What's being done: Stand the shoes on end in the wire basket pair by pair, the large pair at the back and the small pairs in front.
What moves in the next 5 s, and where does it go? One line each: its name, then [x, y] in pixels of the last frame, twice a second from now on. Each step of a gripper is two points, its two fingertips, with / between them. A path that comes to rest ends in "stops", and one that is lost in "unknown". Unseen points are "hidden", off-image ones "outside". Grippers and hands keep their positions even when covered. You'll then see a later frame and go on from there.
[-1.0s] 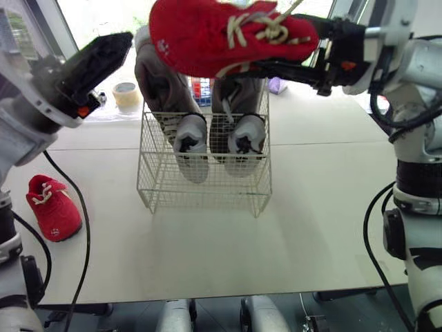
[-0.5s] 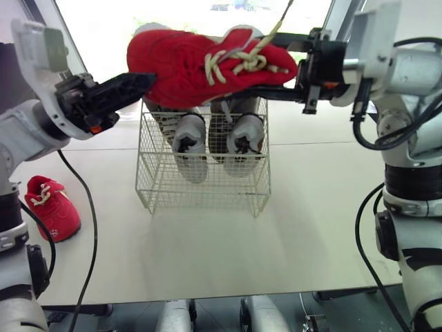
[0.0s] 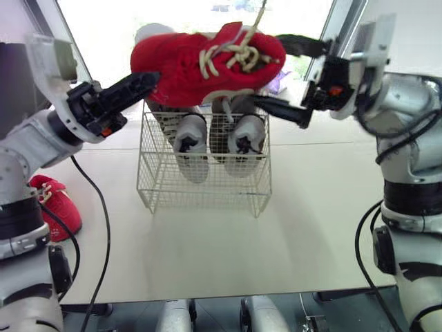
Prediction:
small red shoe: [207, 66] [195, 8] [218, 35] [236, 32] [278, 101] [261, 144] [255, 168] [241, 170] [222, 174] stops
left gripper: [153, 73]/[160, 76] [152, 33]/[157, 27] [173, 64]/[179, 60] [199, 86]/[207, 86] [177, 140]/[196, 140] [169, 182]/[188, 186] [191, 197]/[209, 207] [192, 198]/[209, 206] [187, 197]/[205, 205] [138, 190]/[157, 199] [25, 166]/[34, 168]
right gripper: [271, 39]/[245, 99] [246, 36]/[251, 16] [250, 0]/[257, 0] [260, 3]/[266, 0] [295, 83]/[291, 95] [280, 122]/[274, 137] [272, 146]/[268, 162] [265, 138]/[261, 162] [276, 129]/[272, 155] [261, 139]/[266, 177] [265, 125]/[288, 176]

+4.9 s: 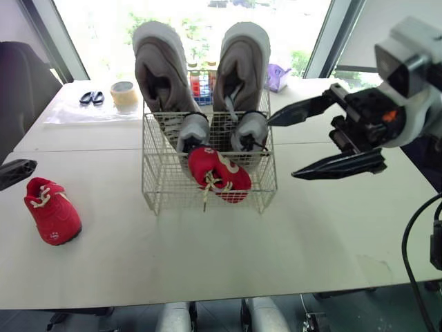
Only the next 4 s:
small red shoe: [53, 211] [53, 211] [59, 208] [74, 189] [116, 120] [141, 109] [154, 139] [162, 158] [168, 169]
left gripper: [29, 161]/[37, 163] [11, 183]/[19, 190] [51, 199]/[54, 204] [65, 180]/[69, 184] [103, 119]/[108, 123] [124, 110]/[130, 113] [137, 139]/[143, 143] [146, 168]/[156, 173] [152, 195]/[168, 200]
right gripper: [267, 122]/[291, 174] [260, 134]/[279, 181] [268, 131]/[282, 175] [277, 128]/[286, 163] [287, 133]/[290, 154] [291, 138]/[291, 151] [291, 134]/[291, 146] [293, 136]/[292, 148] [295, 145]/[293, 158]

